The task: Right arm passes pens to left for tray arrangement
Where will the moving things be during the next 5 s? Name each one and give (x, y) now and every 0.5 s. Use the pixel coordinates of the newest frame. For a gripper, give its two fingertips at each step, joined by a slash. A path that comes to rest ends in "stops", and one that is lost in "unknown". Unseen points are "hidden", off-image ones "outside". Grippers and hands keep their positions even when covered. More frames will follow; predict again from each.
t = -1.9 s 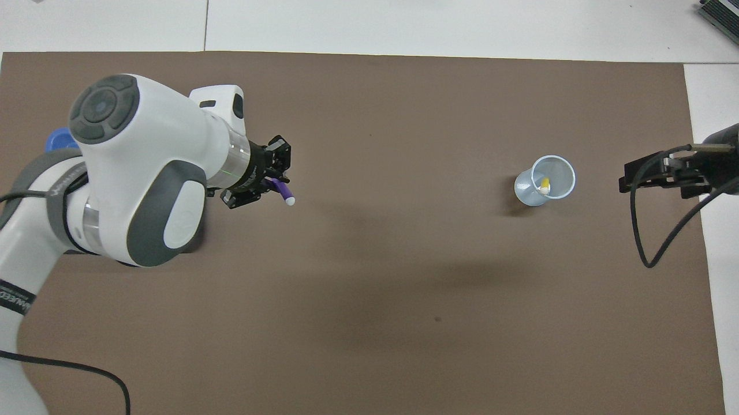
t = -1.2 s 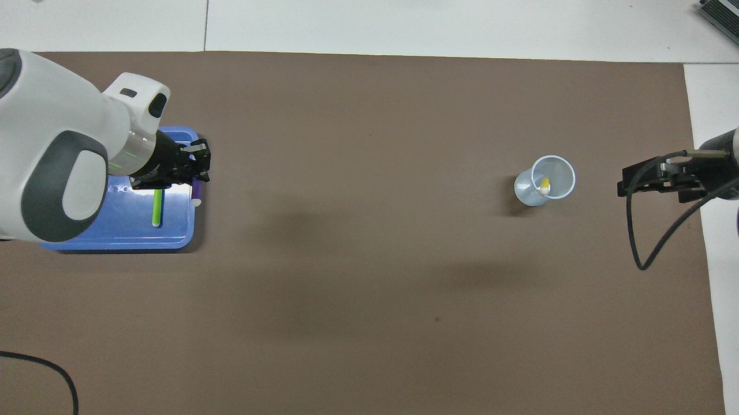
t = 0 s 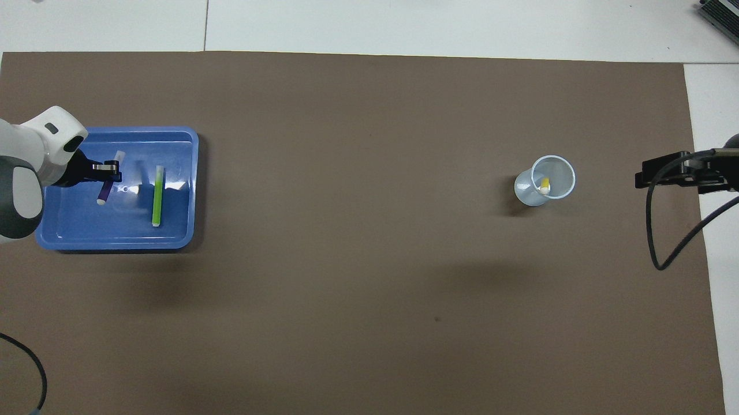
robot's left gripper: (117, 176)/(109, 177) (115, 183)/(107, 183) (126, 191)/(109, 191) (128, 190)/(107, 191) (108, 176)/(85, 177) (136, 173)/(110, 181) (187, 156)/(169, 179) (224, 137)/(215, 171) (246, 135)/(244, 178) (246, 130)/(250, 180) (245, 112)/(250, 167)
robot's right gripper: (698, 187)/(639, 182) (698, 190)/(639, 185) (698, 192)/(638, 187) (699, 199)/(639, 194) (698, 199)/(639, 195) (699, 198)/(639, 196) (702, 197)/(643, 198) (709, 197)/(649, 198) (711, 196)/(651, 200) (681, 185)/(625, 196) (606, 162)/(557, 176)

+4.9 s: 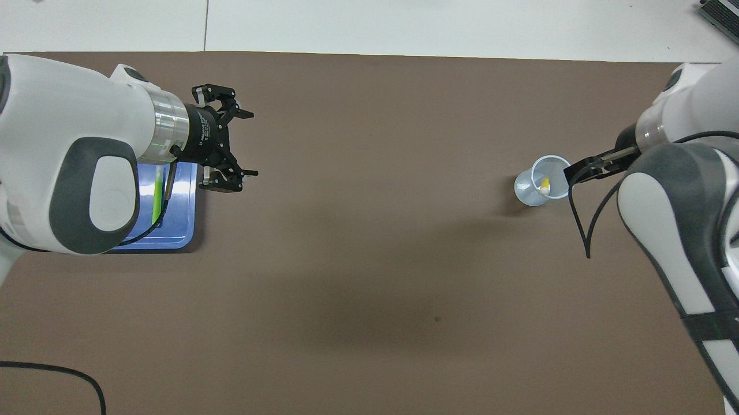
yellow pen: (543, 187) hidden hidden hidden hidden hidden hidden (591, 176) (546, 182) (465, 169) (428, 167)
robot's left gripper: (248, 117)/(252, 170) (237, 108)/(244, 167) (248, 116)/(253, 174) (246, 122)/(253, 179) (246, 122)/(253, 180) (247, 123)/(254, 181) (253, 127)/(259, 184) (250, 129)/(260, 186) (252, 130)/(268, 184) (296, 140)/(312, 196) (353, 141)/(375, 199)
robot's right gripper: (618, 165)/(569, 179) (573, 159)/(529, 177) (559, 175)/(531, 189) (555, 183)/(531, 195) (551, 185)/(535, 193) (551, 186)/(541, 191) (568, 179)/(559, 184) (609, 177)/(599, 181) (570, 185)/(560, 185) (485, 175)/(476, 170) (421, 170)/(413, 162)

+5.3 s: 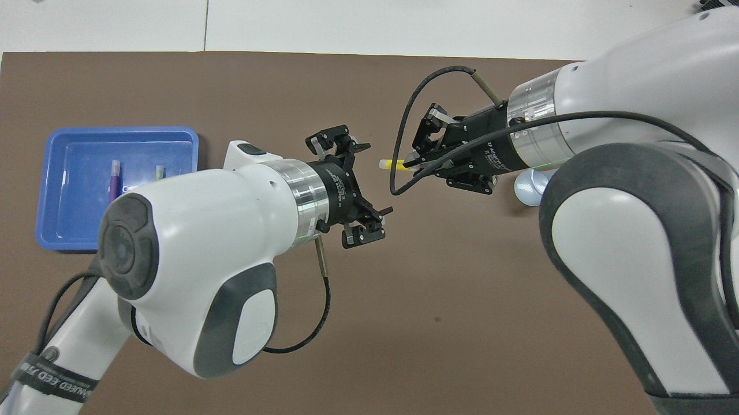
yellow pen: (409, 166) (408, 167) (408, 167) (408, 167) (407, 167) (403, 166) (393, 164) (376, 167) (344, 176) (271, 166) (199, 180)
robot's left gripper: (376, 152)/(396, 209) (381, 152)/(399, 202) (382, 143)/(400, 187) (388, 145)/(400, 178) (391, 150)/(399, 173) (395, 157)/(398, 168) (394, 155)/(398, 166) (392, 154)/(394, 165) (359, 168)/(357, 179) (288, 161)/(285, 170) (210, 175)/(204, 183)
robot's right gripper: (415, 172)/(407, 164) (415, 172)/(407, 164) (415, 172)/(407, 164) (415, 172)/(407, 164) (415, 172)/(407, 164) (416, 169)/(409, 160) (421, 174)/(404, 155) (459, 180)/(419, 138) (599, 173)/(548, 151) (692, 175)/(636, 164) (688, 188)/(631, 178)

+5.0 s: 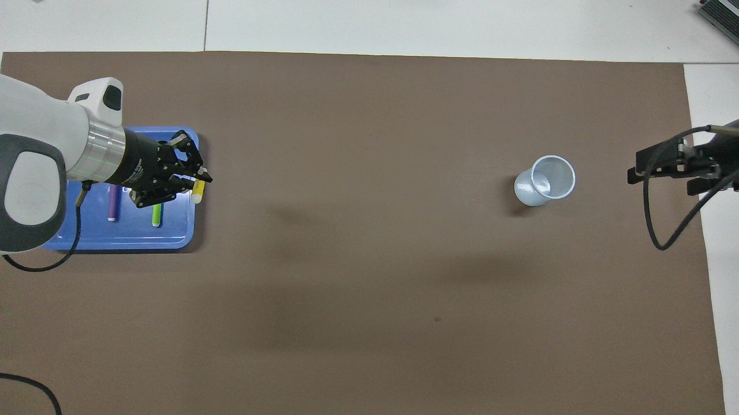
yellow pen: (201, 180) (145, 194) (92, 202) (71, 198) (62, 194) (68, 190) (77, 192) (81, 195) stops
robot's left gripper: (213, 175)/(207, 183) (162, 189)/(154, 194) (101, 197)/(91, 199) (73, 190)/(63, 190) (60, 189)/(50, 189) (77, 182)/(68, 182) (79, 183)/(71, 183) (87, 188)/(79, 189) (86, 188)/(78, 188) (90, 185)/(62, 185) (88, 171)/(42, 171)
robot's right gripper: (688, 187)/(632, 177) (687, 204)/(630, 194) (690, 203)/(633, 193) (701, 193)/(642, 187) (702, 192)/(643, 193) (696, 199)/(637, 201) (696, 205)/(636, 207) stops

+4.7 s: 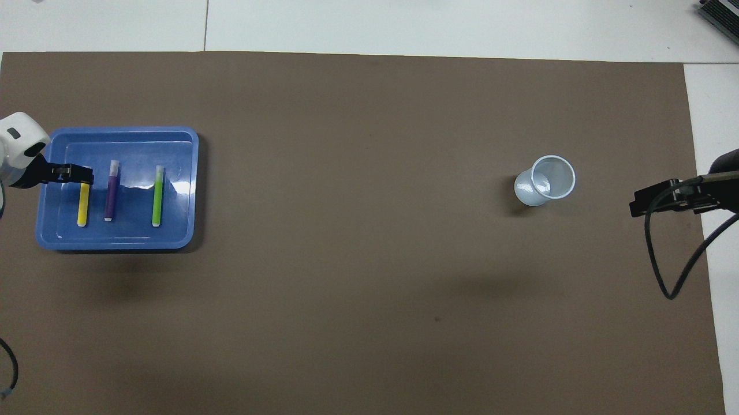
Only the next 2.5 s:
robot's left gripper: (87, 179)/(46, 178) (88, 175)/(40, 174) (82, 192)/(31, 190) (73, 199)/(16, 203) (84, 212)/(23, 215) (102, 194)/(42, 197)

